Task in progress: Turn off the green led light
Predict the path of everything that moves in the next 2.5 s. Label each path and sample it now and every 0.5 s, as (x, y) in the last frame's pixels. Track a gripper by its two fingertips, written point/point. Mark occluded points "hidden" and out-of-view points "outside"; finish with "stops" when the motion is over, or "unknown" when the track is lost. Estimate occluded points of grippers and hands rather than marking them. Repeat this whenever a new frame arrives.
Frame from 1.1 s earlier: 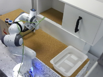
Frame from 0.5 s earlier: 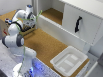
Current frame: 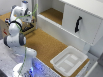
gripper: (28, 22)/(21, 21) (22, 19)/(15, 19) (19, 17)/(12, 17) (16, 18)/(12, 19) (14, 20)/(14, 20) (15, 21)/(15, 21)

